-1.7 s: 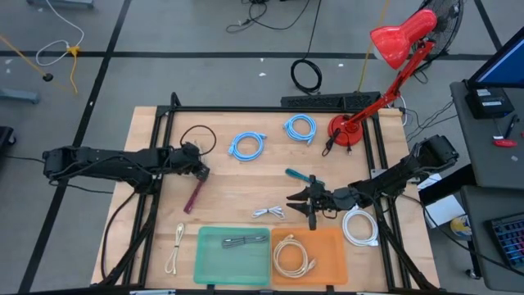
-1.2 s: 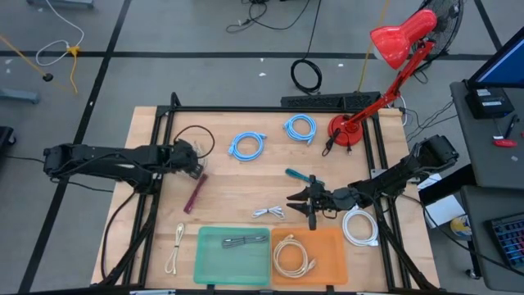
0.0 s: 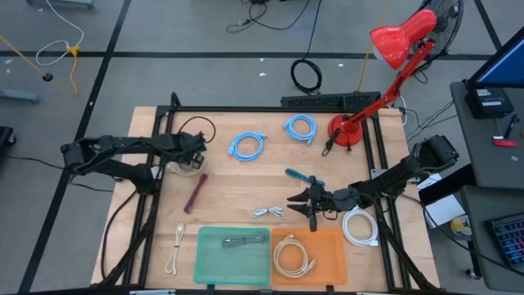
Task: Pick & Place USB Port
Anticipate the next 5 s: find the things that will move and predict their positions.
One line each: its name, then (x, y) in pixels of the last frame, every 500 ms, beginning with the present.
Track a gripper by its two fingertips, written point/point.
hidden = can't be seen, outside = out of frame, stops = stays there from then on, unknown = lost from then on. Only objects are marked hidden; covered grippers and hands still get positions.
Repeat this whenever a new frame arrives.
coiled beige cable: (187, 161) (186, 160) (185, 158) (194, 160) (213, 167) (228, 169) (229, 175) (236, 183) (237, 190) stops
robot's left gripper: (179, 153)/(185, 156) (178, 153)/(184, 156) (180, 154)/(181, 154) (188, 156)/(188, 157) (209, 158)/(209, 158) (228, 159)/(228, 160) (222, 160)/(223, 160) (233, 168)/(233, 168) (233, 176)/(233, 176) stops
robot's right gripper: (286, 205)/(287, 200) (287, 207)/(287, 202) (287, 207)/(287, 202) (287, 208)/(287, 203) (287, 206)/(287, 201) (265, 214)/(265, 206) (245, 212)/(248, 198) (245, 208)/(249, 195) (245, 206)/(250, 193) (244, 207)/(248, 194) (244, 200)/(247, 191)

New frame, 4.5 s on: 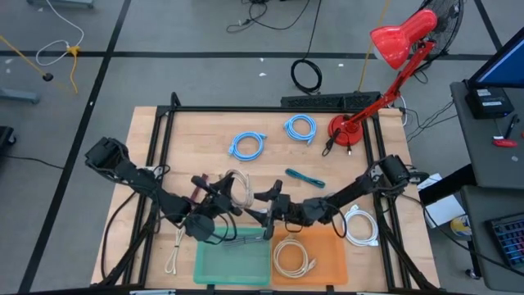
coiled beige cable: (239, 188) (239, 187) (254, 206) (269, 225) (294, 255) (303, 257) (309, 260) (317, 255) (334, 243) (326, 247) (319, 253)
coiled beige cable: (292, 257) (292, 257) (292, 257) (292, 257) (292, 257) (299, 257) (304, 256) (304, 256) (304, 256) (301, 258) (295, 260)
robot's left gripper: (233, 173)/(234, 174) (233, 172)/(234, 173) (231, 179)/(232, 180) (217, 190)/(218, 192) (217, 190)/(219, 191) (220, 181)/(222, 183) (221, 181)/(222, 183) (221, 179)/(222, 181) stops
robot's right gripper: (244, 207)/(248, 194) (244, 200)/(247, 191) (245, 201)/(245, 200) (261, 224)/(261, 223) (307, 262)/(307, 260) (323, 259)/(324, 258) (316, 267)/(317, 266) (320, 261)/(321, 260) (340, 249)/(341, 248) (330, 257)/(331, 256) (321, 257)/(321, 256)

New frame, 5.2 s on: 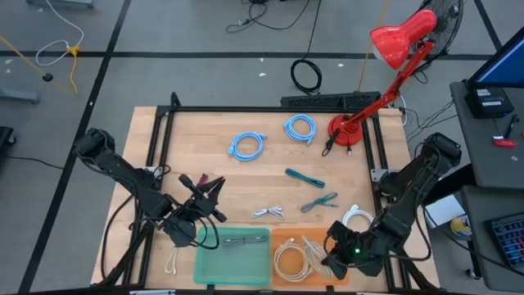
coiled beige cable: (318, 256) (326, 257) (329, 263) (329, 263) (328, 263) (326, 259) stops
robot's right gripper: (323, 264)/(324, 263) (330, 262)/(331, 261) (333, 269)/(334, 268) (327, 269)/(328, 268) (326, 260)/(329, 257) (326, 248)/(330, 244) (325, 236)/(329, 232) (329, 255)/(329, 255) (335, 244)/(335, 244) (340, 244)/(340, 244) (340, 243)/(340, 243)

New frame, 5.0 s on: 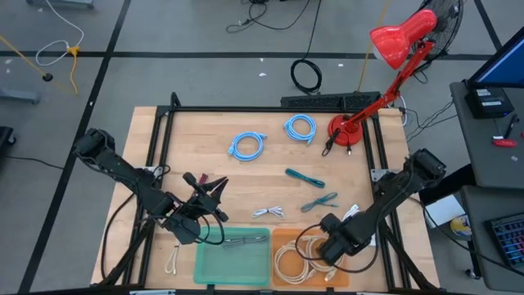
robot's right gripper: (340, 243)/(340, 243) (339, 243)/(339, 243) (338, 246)/(338, 246) (336, 234)/(336, 234) (320, 246)/(320, 246) (310, 262)/(310, 262) (312, 261)/(312, 261) (301, 265)/(301, 265) (283, 231)/(283, 231) (285, 162)/(285, 162) (300, 154)/(303, 151)

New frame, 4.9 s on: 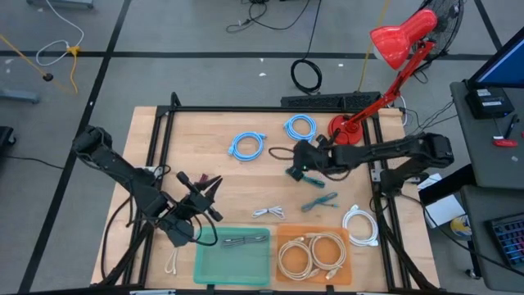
teal bundled cable: (305, 178) (305, 178) (305, 178) (305, 178) (290, 170) (261, 157) (259, 188) (257, 184) (256, 191) (239, 194) (234, 193)
robot's left gripper: (221, 176)/(223, 178) (222, 178)/(223, 180) (223, 180)/(224, 182) (223, 180)/(225, 182) (223, 180)/(225, 182) (208, 173)/(210, 174) (192, 150)/(193, 151) (234, 179)/(234, 182) (233, 193)/(233, 197) (237, 182)/(236, 196) (237, 190)/(235, 202)
robot's right gripper: (297, 153)/(299, 151) (295, 171)/(301, 164) (308, 183)/(313, 175) (307, 183)/(313, 175) (303, 178)/(303, 177) (263, 164)/(264, 163) (261, 190)/(261, 188) (260, 189)/(260, 188) (259, 195)/(259, 194) (240, 199)/(240, 198) (238, 199)/(238, 198)

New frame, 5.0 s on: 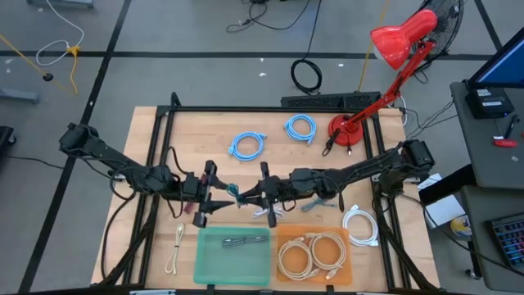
teal bundled cable: (234, 193) (235, 192) (235, 191) (233, 193) (230, 210) (234, 235) (244, 243) (245, 250) (245, 253) (245, 253) (250, 245)
green tray: (232, 256) (232, 256) (232, 256) (232, 256) (232, 256) (232, 256) (232, 256) (232, 256) (232, 256) (232, 255) (238, 247)
robot's left gripper: (237, 190)/(235, 202) (237, 191)/(235, 203) (244, 186)/(242, 198) (243, 192)/(243, 194) (232, 215)/(231, 216) (230, 251)/(230, 253) (242, 248)/(242, 250) (246, 247)/(244, 256) (236, 266)/(236, 266) (232, 267)/(232, 267) (237, 258)/(237, 258)
robot's right gripper: (238, 199)/(238, 198) (238, 199)/(238, 197) (238, 197)/(238, 196) (240, 200)/(240, 196) (263, 202)/(264, 194) (266, 183)/(269, 176) stops

